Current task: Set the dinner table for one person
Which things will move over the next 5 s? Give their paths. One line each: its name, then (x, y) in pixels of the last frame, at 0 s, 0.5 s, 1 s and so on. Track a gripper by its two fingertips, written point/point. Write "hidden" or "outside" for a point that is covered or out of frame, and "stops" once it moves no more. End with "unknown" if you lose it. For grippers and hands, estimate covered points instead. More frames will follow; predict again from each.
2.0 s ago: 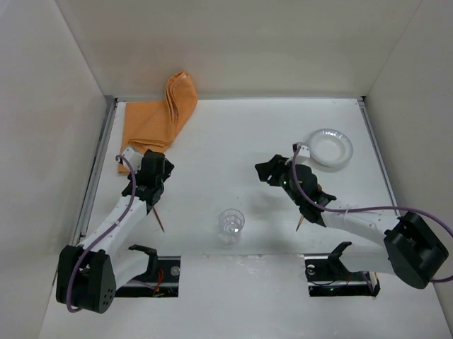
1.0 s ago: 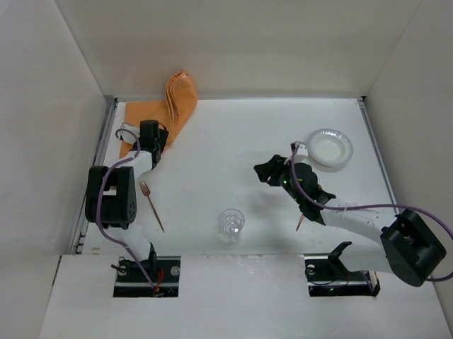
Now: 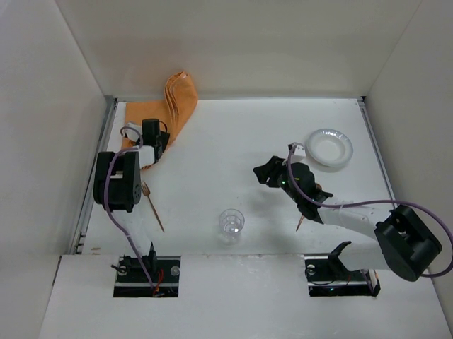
orange cloth placemat: (158, 121) (164, 121) (180, 124) (214, 135) (220, 142) (220, 144) (220, 144) (222, 149) (226, 158) (231, 164) (232, 165)
left gripper: (161, 150)/(159, 148) (179, 146)/(177, 144) (225, 141)/(224, 139) (262, 160)/(260, 158) (255, 156)/(233, 144) (204, 167)/(184, 155) (183, 176)/(172, 168) (175, 185)/(173, 183) (178, 195)/(175, 193) (183, 199)/(178, 194) (189, 193)/(178, 182)
right gripper: (253, 169)/(260, 183) (255, 169)/(261, 182) (259, 166)/(264, 179) (271, 164)/(273, 175) (283, 166)/(284, 176) (272, 167)/(272, 176) (272, 172)/(274, 177) (275, 178)/(277, 181) (281, 186)/(282, 189) (287, 184)/(289, 187) (290, 173)/(293, 178)

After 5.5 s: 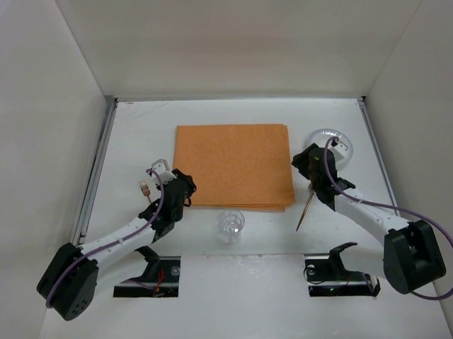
white plate: (330, 148) (330, 148) (330, 148) (330, 148) (330, 147) (313, 143) (274, 137) (242, 148) (232, 155) (229, 159) (230, 160)
left gripper: (195, 187)/(178, 169) (193, 181)/(174, 165) (193, 181)/(174, 165) (195, 182)/(175, 165) (194, 182)/(175, 165) (192, 181)/(172, 165) (189, 179)/(166, 165) stops
right gripper: (292, 162)/(297, 169) (333, 159)/(338, 170) (335, 160)/(339, 171) (333, 159)/(335, 167) (334, 158)/(335, 163) (319, 155)/(321, 159) (284, 147)/(287, 151) (253, 155)/(257, 159) (243, 161)/(247, 164) (240, 161)/(249, 170) (245, 162)/(254, 173)

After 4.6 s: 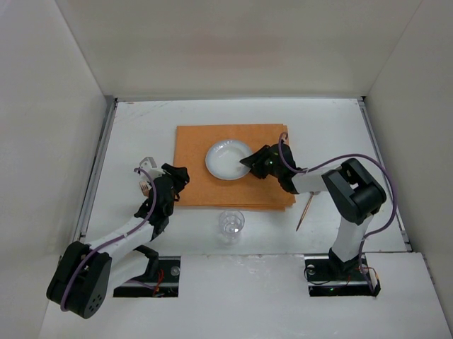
clear drinking glass: (231, 223) (231, 223) (231, 223) (231, 223) (232, 223) (230, 222) (237, 203) (256, 165) (272, 135) stops
right gripper: (240, 161)/(250, 171) (246, 162)/(256, 174) (258, 174)/(269, 184) (240, 191)/(251, 203) (238, 210)/(245, 221) (235, 211)/(242, 221) (244, 196)/(249, 205) (264, 163)/(267, 169) (280, 135)/(282, 139) (278, 133)/(281, 140) (282, 140)/(282, 152)

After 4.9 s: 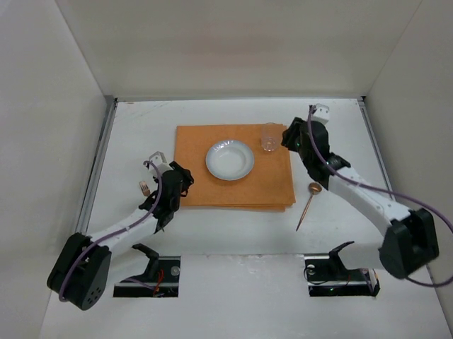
copper fork: (152, 206) (152, 206) (152, 206) (152, 205) (151, 202) (171, 184) (195, 164) stops
left gripper: (193, 180)/(174, 162) (169, 198)/(159, 194) (158, 208)/(150, 208) (155, 207)/(151, 207) (154, 202)/(150, 203) (173, 185)/(170, 185) (197, 165)/(194, 165) (198, 168)/(194, 168) (199, 168)/(192, 167) (200, 168)/(189, 162) (197, 181)/(183, 161)
right gripper: (284, 133)/(282, 145) (273, 170)/(277, 186) (265, 172)/(270, 187) (265, 172)/(270, 187) (264, 171)/(268, 186) (263, 171)/(268, 186) (263, 172)/(268, 186) (263, 172)/(267, 186) (265, 172)/(269, 186) (276, 172)/(278, 187) (294, 187)/(293, 194)

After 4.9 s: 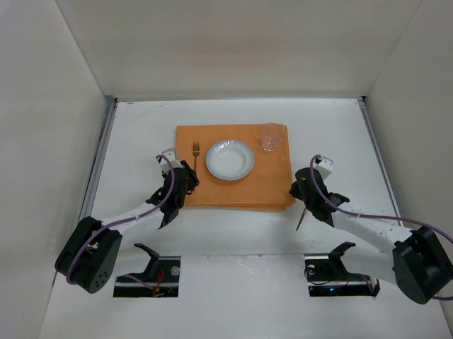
copper spoon: (309, 206) (309, 206) (309, 202) (309, 196) (290, 176) (279, 174) (273, 174) stops
left gripper: (198, 182)/(184, 162) (194, 176)/(176, 160) (194, 177)/(175, 160) (193, 177)/(174, 161) (193, 177)/(173, 161) (193, 177)/(173, 161) (193, 177)/(173, 161) (193, 177)/(173, 161) (190, 179)/(172, 161) (171, 176)/(150, 157) (162, 172)/(141, 156)
right gripper: (292, 185)/(290, 193) (305, 196)/(313, 199) (307, 193)/(313, 195) (308, 188)/(312, 189) (288, 169)/(292, 170) (277, 168)/(280, 169) (271, 168)/(274, 169) (268, 169)/(276, 171) (271, 168)/(282, 172) (276, 170)/(287, 176) (287, 170)/(297, 178)

